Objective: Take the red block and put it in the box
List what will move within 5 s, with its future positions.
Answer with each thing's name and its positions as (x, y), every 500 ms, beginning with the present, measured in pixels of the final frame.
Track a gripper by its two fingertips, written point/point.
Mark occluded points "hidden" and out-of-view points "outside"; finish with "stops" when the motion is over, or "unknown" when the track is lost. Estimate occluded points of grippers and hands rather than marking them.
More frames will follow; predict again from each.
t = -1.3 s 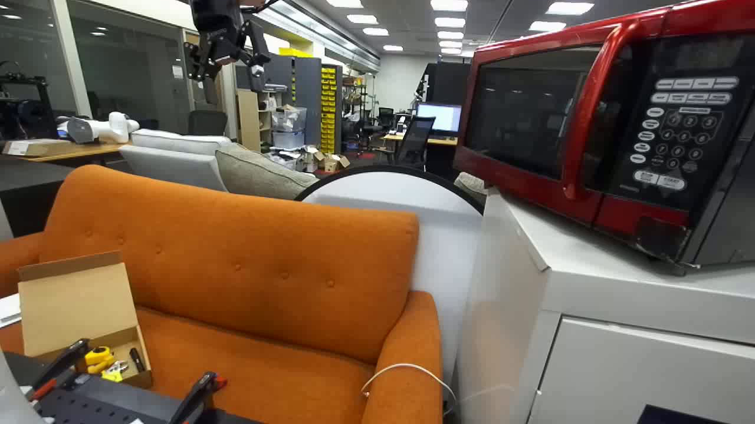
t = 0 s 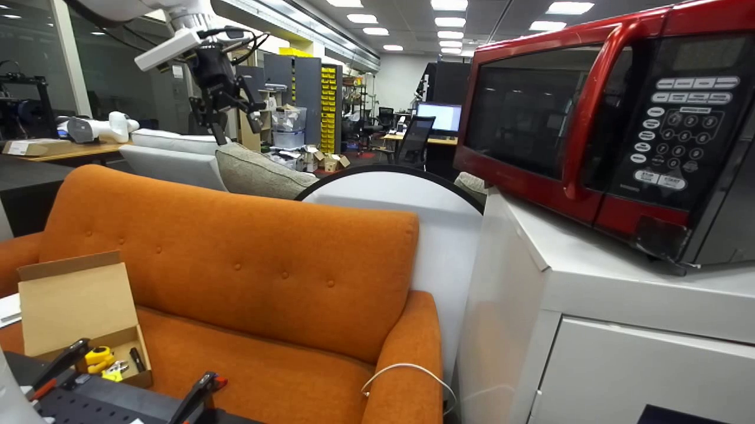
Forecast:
gripper: (258, 132)/(226, 143) (256, 150)/(225, 160) (247, 170)/(215, 178) (223, 236)/(186, 239) (225, 234)/(188, 237) (217, 268)/(180, 269) (211, 306)/(174, 304) (210, 323)/(173, 319) (207, 327)/(171, 323) (223, 364)/(191, 358) (228, 381)/(198, 374)

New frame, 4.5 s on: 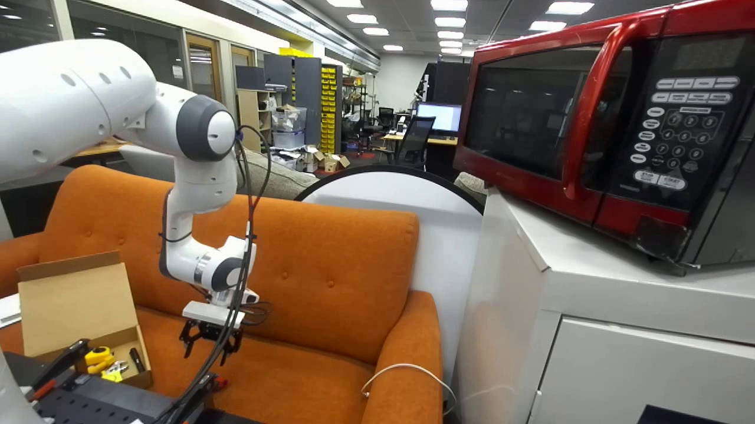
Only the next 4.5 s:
red block: (215, 383) (215, 383) (215, 383) (215, 383) (210, 382) (212, 359) (197, 329) (153, 344) (131, 366) (131, 365)
gripper: (222, 361)/(189, 355) (227, 381)/(197, 374) (226, 380)/(196, 372) (221, 385)/(190, 378) (218, 389)/(195, 383) (224, 375)/(202, 370) (215, 328)/(192, 326) (169, 316)/(144, 317) (131, 347)/(107, 345) (155, 328)/(125, 326)

